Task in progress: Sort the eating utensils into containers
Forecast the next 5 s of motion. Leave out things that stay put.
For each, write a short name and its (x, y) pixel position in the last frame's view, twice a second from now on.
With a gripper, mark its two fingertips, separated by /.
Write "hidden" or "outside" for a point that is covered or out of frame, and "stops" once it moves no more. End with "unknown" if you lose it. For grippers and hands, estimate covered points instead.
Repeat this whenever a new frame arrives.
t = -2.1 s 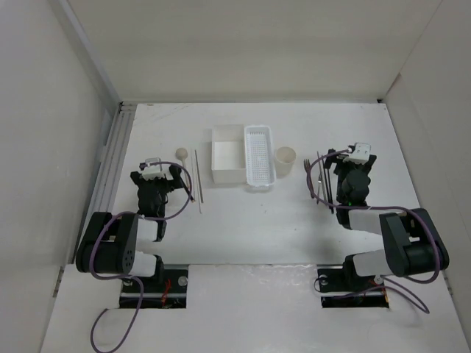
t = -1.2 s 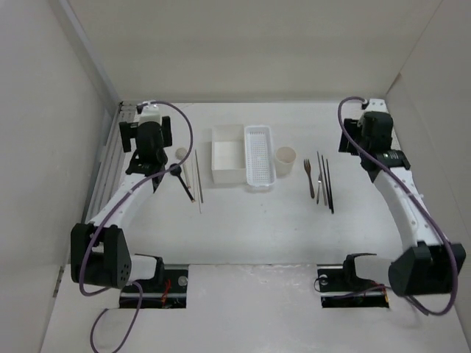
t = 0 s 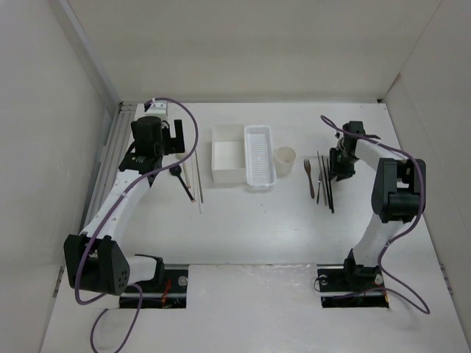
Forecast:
black chopstick: (330, 185) (334, 183) (331, 169) (291, 136) (256, 156) stops
black chopstick: (326, 182) (326, 182) (326, 182) (326, 182) (326, 182) (326, 182) (326, 182) (326, 182) (330, 179) (316, 163) (255, 137)
robot's left gripper: (151, 140)/(179, 139) (149, 140)/(177, 139) (152, 142)/(180, 142) (162, 148)/(188, 148) (159, 148)/(186, 147) (155, 145)/(183, 144) (154, 143)/(181, 141) (153, 143)/(181, 141) (157, 144)/(183, 143) (158, 148)/(184, 147) (156, 157)/(181, 152)
robot's right gripper: (330, 180)/(336, 180) (330, 178)/(332, 178) (346, 172)/(346, 172) (282, 122)/(282, 122) (256, 145)/(256, 145) (262, 130)/(275, 130) (328, 171)/(331, 172) (326, 180)/(330, 181) (328, 179)/(328, 179) (337, 151)/(337, 151) (254, 136)/(254, 136)

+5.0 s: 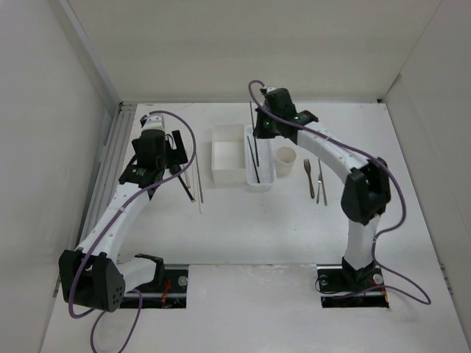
black chopstick: (255, 135) (256, 154) (258, 160) stops
silver chopstick: (322, 178) (322, 178) (322, 178) (322, 178) (322, 177) (326, 171) (335, 162) (303, 125) (265, 147) (259, 156) (261, 158)
robot's left gripper: (156, 156)/(181, 152) (155, 159)/(180, 154) (154, 160)/(180, 154) (157, 161)/(182, 154) (157, 160)/(182, 153) (156, 159)/(180, 152) (154, 160)/(179, 153) (154, 160)/(178, 153) (153, 163)/(178, 156) (158, 164)/(180, 157) (164, 166)/(180, 160)
robot's right gripper: (256, 134)/(256, 134) (255, 150)/(256, 150) (265, 137)/(269, 137) (325, 178)/(331, 180) (324, 189)/(329, 190) (324, 184)/(327, 185) (333, 179)/(333, 179) (289, 134)/(289, 134) (258, 161)/(258, 161) (254, 159)/(262, 158) (291, 129)/(296, 130)

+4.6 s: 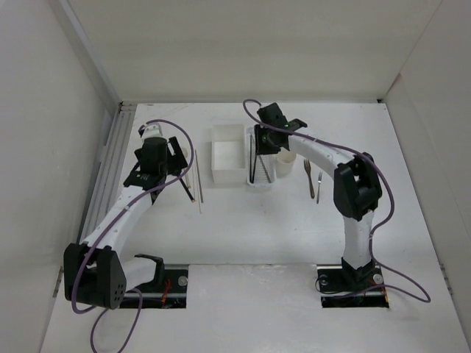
small silver fork: (319, 188) (319, 188) (319, 188) (320, 188) (322, 186) (326, 173) (302, 150) (286, 141) (285, 149) stops
robot's right gripper: (257, 153)/(263, 153) (314, 138)/(322, 140) (317, 181)/(323, 183) (317, 188)/(322, 190) (320, 189)/(320, 189) (328, 174)/(328, 174) (293, 119)/(293, 119) (283, 130)/(283, 130) (283, 139)/(288, 138) (300, 128)/(313, 129) (307, 182)/(316, 183)

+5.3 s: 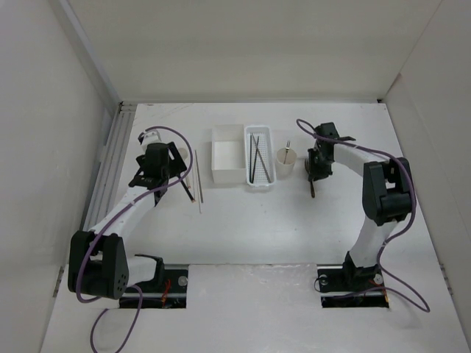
brown wooden fork: (310, 178) (313, 179) (318, 134) (284, 139) (283, 139) (285, 147) stops
robot's left gripper: (160, 169)/(179, 162) (160, 169)/(178, 161) (160, 170)/(179, 162) (161, 167)/(180, 159) (162, 165)/(180, 158) (163, 164)/(180, 157) (176, 171)/(187, 168) (173, 189)/(184, 185) (168, 181)/(184, 175) (165, 169)/(181, 163) (167, 173)/(182, 167)
robot's right gripper: (309, 179)/(313, 180) (315, 181)/(315, 181) (318, 136)/(318, 136) (285, 140)/(285, 140) (282, 139)/(282, 139) (281, 142)/(288, 141) (280, 133)/(293, 132) (287, 131)/(301, 129) (279, 133)/(292, 130) (278, 126)/(292, 122) (286, 120)/(301, 116)

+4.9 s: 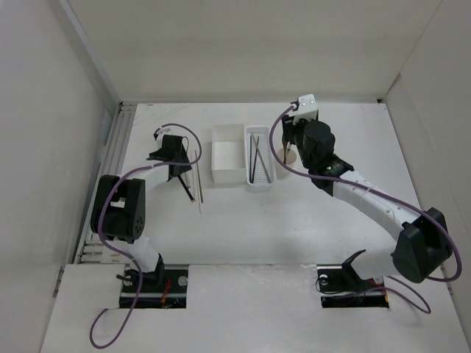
black spoon: (183, 182) (183, 182) (183, 182) (180, 182) (177, 158) (219, 122) (229, 141) (230, 151) stops
robot's left gripper: (167, 172)/(183, 167) (167, 175)/(182, 170) (170, 174)/(180, 171) (168, 171)/(178, 169) (168, 144)/(178, 143) (213, 105)/(222, 106) (226, 125)/(237, 127) (212, 118)/(225, 118) (171, 138)/(194, 136) (169, 148)/(188, 146) (174, 169)/(186, 166)

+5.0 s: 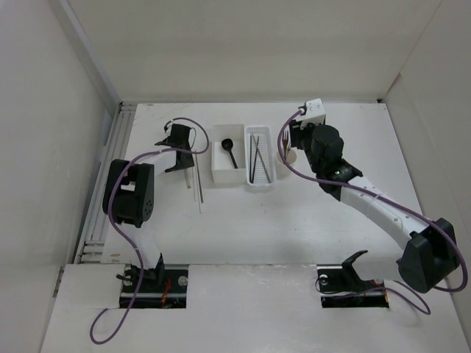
beige spoon: (184, 168) (185, 168) (184, 168) (184, 168) (183, 168) (183, 168) (182, 165) (192, 136) (229, 143) (229, 150) (238, 154)
robot's left gripper: (174, 169)/(186, 166) (184, 170)/(186, 170) (184, 169)/(186, 169) (184, 167)/(185, 167) (172, 159)/(190, 158) (176, 155)/(189, 153) (176, 155)/(186, 154) (183, 117)/(193, 116) (229, 121)/(236, 122) (220, 127)/(235, 128) (190, 115)/(192, 115)
robot's right gripper: (293, 125)/(308, 121) (299, 126)/(314, 123) (300, 126)/(316, 123) (301, 126)/(316, 123) (300, 126)/(316, 123) (297, 130)/(312, 126) (297, 129)/(312, 125) (304, 131)/(320, 127) (312, 132)/(329, 129) (313, 133)/(330, 130) (297, 139)/(321, 133)

